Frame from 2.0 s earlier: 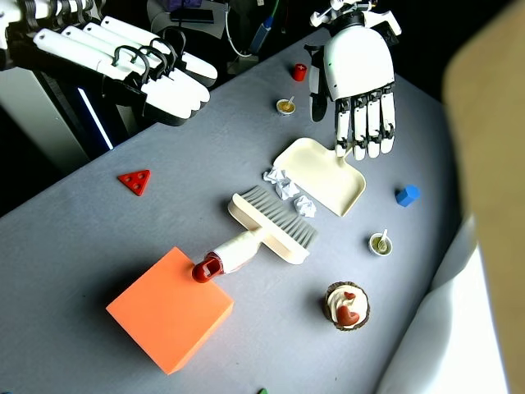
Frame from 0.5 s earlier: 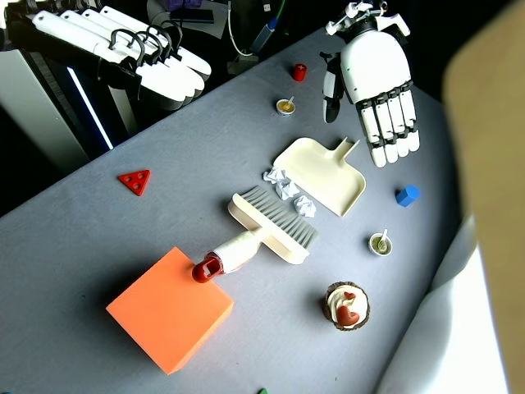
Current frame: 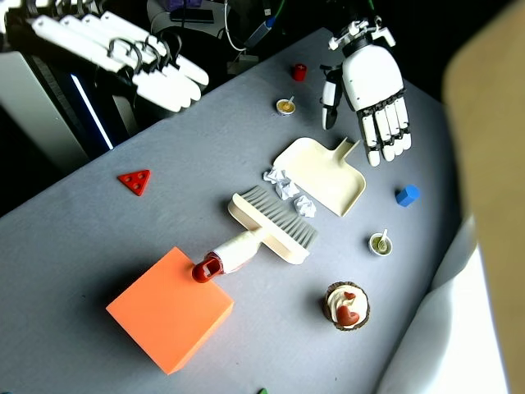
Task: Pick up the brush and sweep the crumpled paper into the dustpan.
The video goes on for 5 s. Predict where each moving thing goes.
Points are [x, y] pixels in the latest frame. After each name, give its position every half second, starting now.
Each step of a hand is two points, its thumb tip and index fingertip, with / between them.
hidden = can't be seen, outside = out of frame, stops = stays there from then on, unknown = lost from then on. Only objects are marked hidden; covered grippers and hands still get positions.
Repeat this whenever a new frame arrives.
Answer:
cream dustpan: [322, 175] [322, 175] [322, 175] [322, 175] [319, 170] [318, 168] [321, 171] [329, 172] stops
left robot hand: [80, 70]/[176, 110] [103, 92]/[197, 133] [106, 108]/[198, 152] [106, 112]/[197, 157] [108, 104]/[199, 147] [110, 101]/[201, 139] [107, 111]/[200, 148] [119, 105]/[208, 138] [123, 127]/[200, 149] [120, 140]/[197, 154] [140, 155]/[212, 164]
right robot hand: [327, 126]/[374, 163] [335, 130]/[379, 163] [327, 137]/[368, 169] [325, 142]/[361, 171] [331, 143]/[353, 163] [336, 143]/[350, 157] [342, 145]/[357, 159] [349, 145]/[365, 158] [356, 146]/[372, 159] [350, 148]/[366, 161] [353, 145]/[369, 158]

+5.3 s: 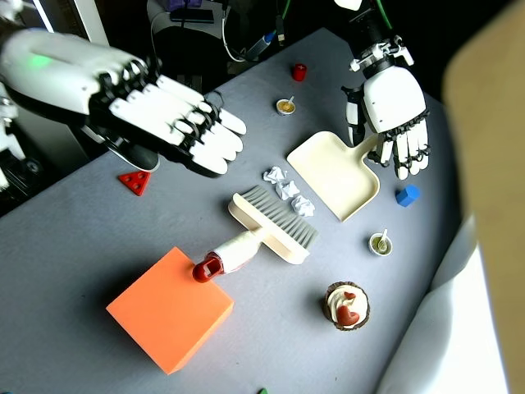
cream brush with red handle tip: [259, 233] [259, 233] [259, 233] [259, 233] [259, 233] [259, 233] [259, 233] [258, 231] [250, 224] [245, 225] [253, 216]
orange box: [170, 310] [170, 310] [170, 310] [170, 310] [170, 310] [170, 310] [170, 310] [170, 312] [169, 321] stops
left robot hand: [153, 165]/[221, 171] [183, 181]/[250, 189] [210, 197]/[273, 208] [223, 215]/[282, 233] [228, 235]/[285, 257] [231, 251]/[288, 277] [228, 258]/[281, 291] [222, 264]/[261, 297] [216, 272]/[215, 282] [222, 276]/[214, 278] [249, 270]/[239, 259]

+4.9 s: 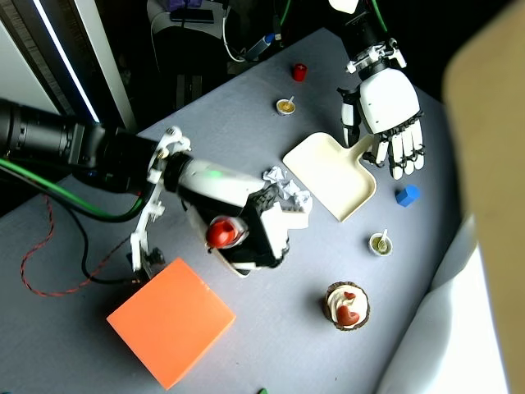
cream brush with red handle tip: [250, 218] [264, 209] [269, 203] [264, 209] [267, 193] [270, 176] [268, 178] [272, 184] [279, 186] [295, 181] [311, 176]
left robot hand: [245, 273]/[235, 264] [262, 262]/[254, 239] [270, 263]/[270, 236] [259, 278]/[262, 249] [263, 245]/[266, 214] [266, 211]/[271, 179] [259, 205]/[266, 167] [261, 206]/[269, 169] [270, 204]/[277, 167] [288, 199]/[294, 159] [306, 194]/[311, 152]

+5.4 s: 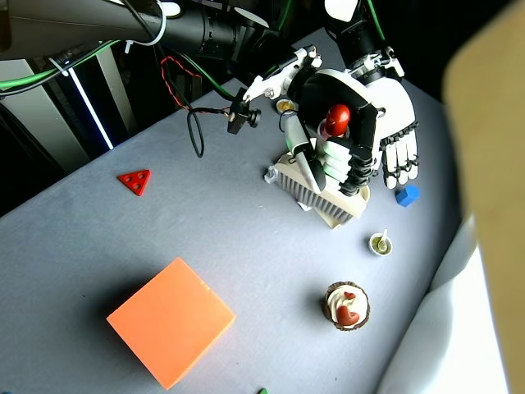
cream brush with red handle tip: [323, 172] [332, 167] [316, 163] [308, 159] [316, 156] [326, 157] [323, 167] [292, 180] [303, 174] [316, 164] [330, 150]
left robot hand: [320, 190]/[325, 147] [330, 181]/[332, 132] [312, 178]/[317, 130] [303, 177]/[309, 137] [311, 176]/[315, 140] [319, 177]/[323, 134] [312, 183]/[318, 130] [282, 196]/[291, 154] [294, 192]/[303, 152] [307, 183]/[314, 146] [323, 171]/[325, 135]

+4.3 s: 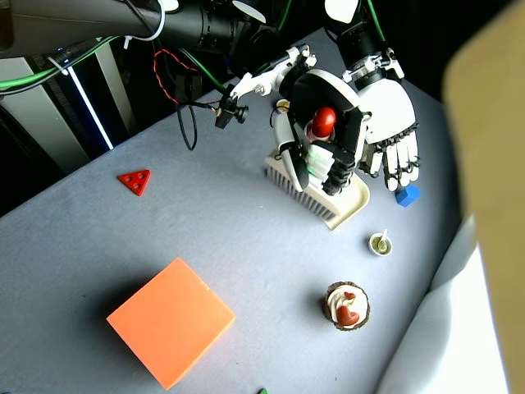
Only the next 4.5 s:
cream brush with red handle tip: [310, 170] [324, 155] [337, 144] [341, 143] [323, 151] [288, 160] [253, 168] [237, 162] [220, 156] [211, 153]
left robot hand: [301, 189]/[309, 150] [317, 175]/[321, 139] [331, 167]/[332, 130] [337, 165]/[338, 127] [317, 177]/[319, 140] [280, 196]/[279, 163] [243, 215]/[239, 185] [218, 189]/[240, 182] [194, 162]/[242, 179] [179, 146]/[243, 176]
right robot hand: [345, 154]/[361, 166] [347, 151]/[363, 164] [347, 152]/[363, 164] [346, 151]/[362, 164] [340, 150]/[356, 162] [340, 150]/[355, 163] [339, 151]/[354, 163] [342, 151]/[365, 169] [346, 150]/[375, 175] [348, 150]/[381, 179]

